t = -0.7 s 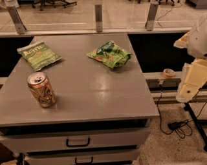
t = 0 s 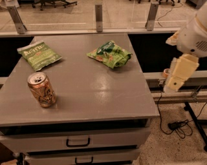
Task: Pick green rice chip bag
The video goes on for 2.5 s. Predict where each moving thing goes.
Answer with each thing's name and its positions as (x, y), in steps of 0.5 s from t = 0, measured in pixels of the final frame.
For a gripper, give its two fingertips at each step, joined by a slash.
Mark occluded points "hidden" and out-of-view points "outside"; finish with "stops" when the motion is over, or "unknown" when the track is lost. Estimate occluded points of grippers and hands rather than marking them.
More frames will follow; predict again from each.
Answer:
robot gripper: (167, 91)/(166, 43) (146, 80)/(152, 37) (125, 69)/(137, 31) (108, 61)/(122, 31) (103, 62)/(111, 43) (105, 57)/(108, 48)

